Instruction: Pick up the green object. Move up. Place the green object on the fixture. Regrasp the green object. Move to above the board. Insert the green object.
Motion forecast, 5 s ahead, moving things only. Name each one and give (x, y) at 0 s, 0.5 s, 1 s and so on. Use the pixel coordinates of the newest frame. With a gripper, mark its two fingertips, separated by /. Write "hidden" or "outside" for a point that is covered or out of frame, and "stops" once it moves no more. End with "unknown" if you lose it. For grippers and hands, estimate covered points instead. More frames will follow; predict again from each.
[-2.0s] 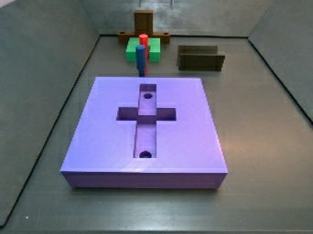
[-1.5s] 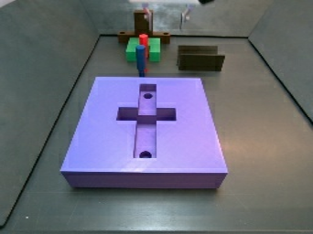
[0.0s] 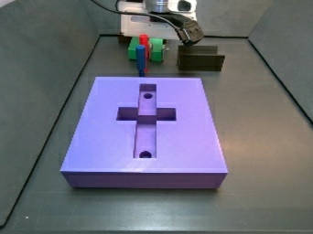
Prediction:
green U-shaped block: (146, 48) (145, 47) (144, 49) (145, 49) (145, 37) (160, 23) (177, 13) (193, 4) (201, 12) (203, 27) (204, 40)
gripper: (165, 58)/(149, 57) (162, 57)/(150, 56) (162, 58)/(150, 57) (161, 59)/(150, 58) (162, 44)/(150, 43) (180, 32)/(167, 32) (204, 9)/(189, 9) (218, 1)/(202, 3) (226, 7)/(210, 9) (226, 23)/(210, 23) (229, 37)/(213, 38)

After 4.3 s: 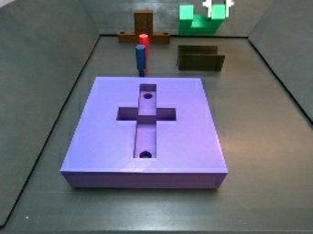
green U-shaped block: (202, 21) (206, 36) (202, 46) (201, 50) stops
gripper: (225, 18)/(209, 19) (229, 32)/(214, 33) (226, 42)/(211, 43) (234, 42)/(202, 44) (239, 40)/(205, 40) (259, 30)/(221, 29) (253, 22)/(218, 21) (247, 25)/(213, 24) (243, 32)/(211, 31) (235, 39)/(204, 39) (236, 46)/(206, 46)

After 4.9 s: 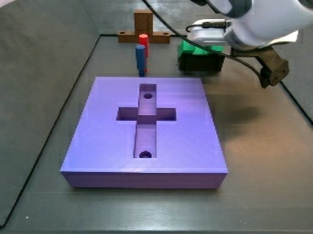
green U-shaped block: (201, 50) (201, 50) (203, 49) (204, 48) (204, 47) (206, 48) (219, 14) hidden hidden hidden hidden
gripper: (236, 46)/(206, 46) (234, 48)/(204, 48) (233, 50)/(203, 50) (223, 49)/(209, 49) (225, 48)/(211, 48) (227, 48)/(213, 48) (239, 15)/(224, 16) outside outside outside outside

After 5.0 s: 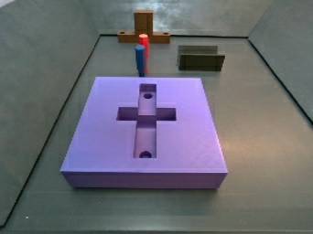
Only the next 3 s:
green U-shaped block: hidden hidden (151, 12) (147, 42) (151, 73) (151, 91) (145, 101)
gripper: outside outside outside (189, 30)/(161, 31) (190, 73)/(165, 74) (183, 89)/(160, 89) (176, 98)/(154, 99)

